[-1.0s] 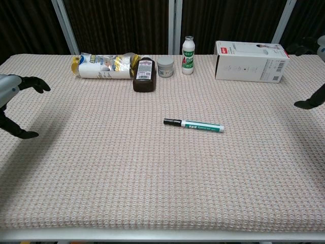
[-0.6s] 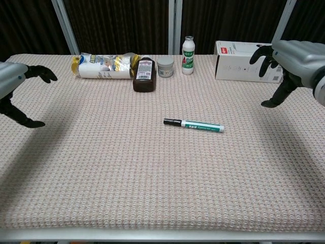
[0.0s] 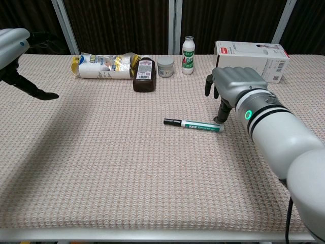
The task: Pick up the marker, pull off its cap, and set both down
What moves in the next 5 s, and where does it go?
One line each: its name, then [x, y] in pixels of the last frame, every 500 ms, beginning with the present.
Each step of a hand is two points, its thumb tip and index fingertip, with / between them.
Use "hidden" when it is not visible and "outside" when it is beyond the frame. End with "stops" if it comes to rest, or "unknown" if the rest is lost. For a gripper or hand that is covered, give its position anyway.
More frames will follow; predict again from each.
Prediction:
green and white marker: [200, 126] [200, 126] [200, 126] [200, 127] [205, 114] [204, 74] [182, 60] [169, 56] [166, 60] [159, 63] [157, 64]
black marker cap: [172, 122] [172, 122] [172, 122] [173, 126] [178, 114] [177, 72] [154, 59] [141, 54] [138, 58] [131, 60] [128, 62]
left robot hand: [58, 96]/[62, 50] [63, 106]/[72, 60] [62, 112]/[73, 68] [67, 112]/[76, 68] [69, 109]/[76, 66] [84, 92]/[81, 55] [109, 76]/[104, 43] [121, 68]/[115, 41] [125, 66]/[120, 45] [126, 66]/[120, 52] [124, 70]/[120, 57]
right robot hand: [215, 120]/[207, 95] [205, 138]/[197, 117] [207, 137]/[200, 120] [208, 135]/[201, 122] [213, 123]/[206, 110] [212, 82]/[206, 69] [190, 70]/[188, 56] [177, 66]/[173, 51] [174, 69]/[168, 55] [167, 72]/[161, 58] [164, 74]/[158, 60]

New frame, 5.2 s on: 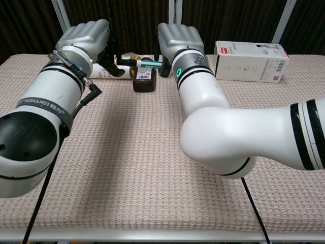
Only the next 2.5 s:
green and white marker: [155, 65] [156, 66] [158, 66] [175, 75] [197, 95] [197, 108]
black marker cap: [127, 63] [127, 64] [126, 64] [115, 73] [114, 101] [120, 111]
left robot hand: [123, 72]/[119, 58] [124, 69]/[120, 59] [123, 69]/[119, 60] [112, 79]/[108, 70] [110, 103]/[108, 93] [100, 104]/[95, 81]
right robot hand: [163, 74]/[156, 60] [163, 75]/[157, 62] [166, 76]/[159, 62] [184, 84]/[178, 71] [208, 104]/[201, 91] [215, 106]/[209, 80]

